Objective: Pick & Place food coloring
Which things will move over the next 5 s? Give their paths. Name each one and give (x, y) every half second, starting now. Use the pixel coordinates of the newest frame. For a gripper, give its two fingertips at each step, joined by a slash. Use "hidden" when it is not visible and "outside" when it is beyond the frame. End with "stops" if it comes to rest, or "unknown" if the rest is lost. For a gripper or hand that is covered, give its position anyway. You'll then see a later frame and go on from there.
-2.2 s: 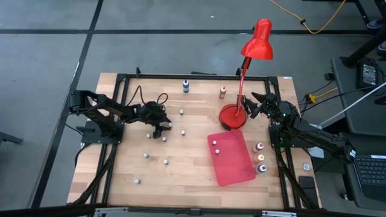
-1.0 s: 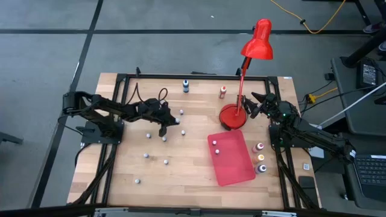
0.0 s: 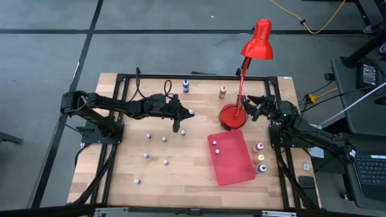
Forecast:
small white-capped food coloring bottle: (191, 112) (192, 116) (194, 117) (194, 113) (194, 108) (193, 110) (192, 115) (190, 120) (189, 126) (188, 129) (187, 130)
robot's left gripper: (193, 113)/(194, 115) (194, 117)/(194, 119) (198, 118)/(198, 119) (198, 111)/(198, 113) (195, 106)/(196, 108) (193, 111)/(193, 113) (192, 115)/(192, 117) (190, 127)/(190, 129) (190, 128)/(190, 130) stops
robot's right gripper: (243, 102)/(248, 96) (246, 103)/(246, 97) (246, 97)/(246, 88) (240, 97)/(241, 85) (222, 104)/(227, 91) (201, 112)/(208, 99) (190, 122)/(198, 109) (189, 128)/(195, 116) (187, 135)/(193, 122) (186, 135)/(192, 123) (184, 138)/(189, 124)

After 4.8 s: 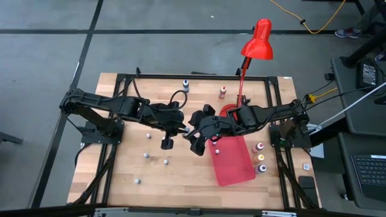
small white-capped food coloring bottle: (187, 130) (186, 131) (186, 131) (185, 132) (187, 133) (191, 134) hidden hidden (237, 125) (228, 138) (224, 144)
robot's left gripper: (188, 129)/(187, 131) (187, 131)/(187, 132) (187, 131)/(187, 133) (187, 132)/(187, 134) (187, 131)/(187, 135) (185, 120)/(185, 129) (181, 105)/(182, 115) (182, 104)/(183, 114) (183, 102)/(185, 112) (183, 99)/(185, 109) (182, 95)/(185, 105)
robot's right gripper: (183, 137)/(189, 123) (183, 140)/(188, 126) (184, 138)/(186, 129) (185, 135)/(186, 132) (186, 134)/(187, 132) (192, 132)/(193, 129) (201, 137)/(202, 134) (223, 130)/(225, 128) (235, 127)/(236, 125) (225, 143)/(226, 140) (223, 144)/(224, 142)

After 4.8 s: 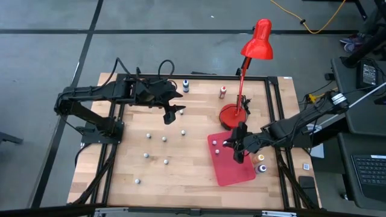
small white-capped food coloring bottle: (225, 143) (221, 145) (218, 146) stops
robot's left gripper: (182, 96)/(185, 106) (182, 96)/(185, 106) (182, 97)/(185, 107) (183, 98)/(185, 108) (182, 98)/(185, 108) (182, 98)/(185, 108) (182, 98)/(185, 108) (182, 98)/(185, 108) (183, 98)/(185, 108) (173, 103)/(176, 112) (172, 112)/(173, 121)
robot's right gripper: (224, 144)/(224, 142) (220, 146)/(220, 144) (217, 147)/(217, 145) (215, 146)/(216, 144) (216, 146)/(216, 144) (213, 148)/(213, 146) (213, 148)/(213, 146) (215, 148)/(215, 144) (214, 148)/(214, 143) (216, 137)/(217, 133) (218, 134)/(219, 129)

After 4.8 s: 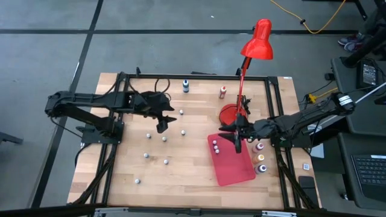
small white-capped food coloring bottle: (182, 112) (182, 112) (182, 112) (182, 112) (182, 112) (182, 112) (182, 113) (188, 115) (194, 118) (196, 118) (193, 122)
robot's left gripper: (174, 110)/(176, 119) (171, 110)/(171, 119) (170, 105)/(172, 115) (175, 108)/(176, 118) (180, 108)/(181, 118) (183, 109)/(183, 118) (183, 113)/(183, 115) (189, 113)/(189, 114) (195, 120)/(195, 122) (198, 117)/(198, 119) (194, 123)/(194, 125)
robot's right gripper: (218, 134)/(219, 129) (218, 132)/(219, 128) (218, 132)/(219, 128) (218, 132)/(219, 128) (218, 133)/(219, 128) (218, 133)/(219, 129) (219, 133)/(219, 129) (218, 132)/(218, 127) (220, 120)/(222, 112) (213, 119)/(215, 109) (198, 125)/(199, 117)

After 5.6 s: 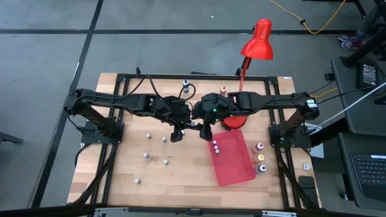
small white-capped food coloring bottle: (192, 124) (193, 124) (195, 124) (198, 123) (213, 133) (218, 151) (220, 158) (220, 160) (217, 159) stops
robot's left gripper: (193, 124)/(193, 127) (193, 125)/(193, 127) (193, 124)/(193, 127) (193, 118)/(193, 125) (192, 105)/(195, 117) (195, 101)/(198, 113) stops
robot's right gripper: (191, 129)/(192, 120) (191, 127)/(191, 123) (191, 126)/(191, 124) (198, 123)/(198, 121) (214, 134)/(214, 132) (220, 153)/(220, 151) (219, 159)/(219, 157) (219, 162)/(218, 160) (216, 160)/(216, 158) (216, 159)/(215, 157) (216, 160)/(215, 154)

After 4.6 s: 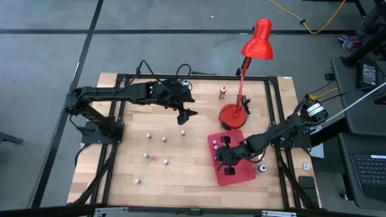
robot's left gripper: (195, 102)/(197, 113) (195, 102)/(197, 113) (187, 103)/(189, 114) (170, 106)/(174, 115) (158, 113)/(164, 120) (147, 120)/(154, 127) (141, 127)/(147, 135) (139, 133)/(147, 139) (141, 137)/(150, 142) (143, 136)/(152, 139) (145, 135)/(154, 139)
robot's right gripper: (216, 159)/(216, 156) (215, 160)/(215, 154) (220, 156)/(220, 151) (221, 150)/(221, 144) (219, 140)/(220, 135) (220, 137)/(222, 132) stops

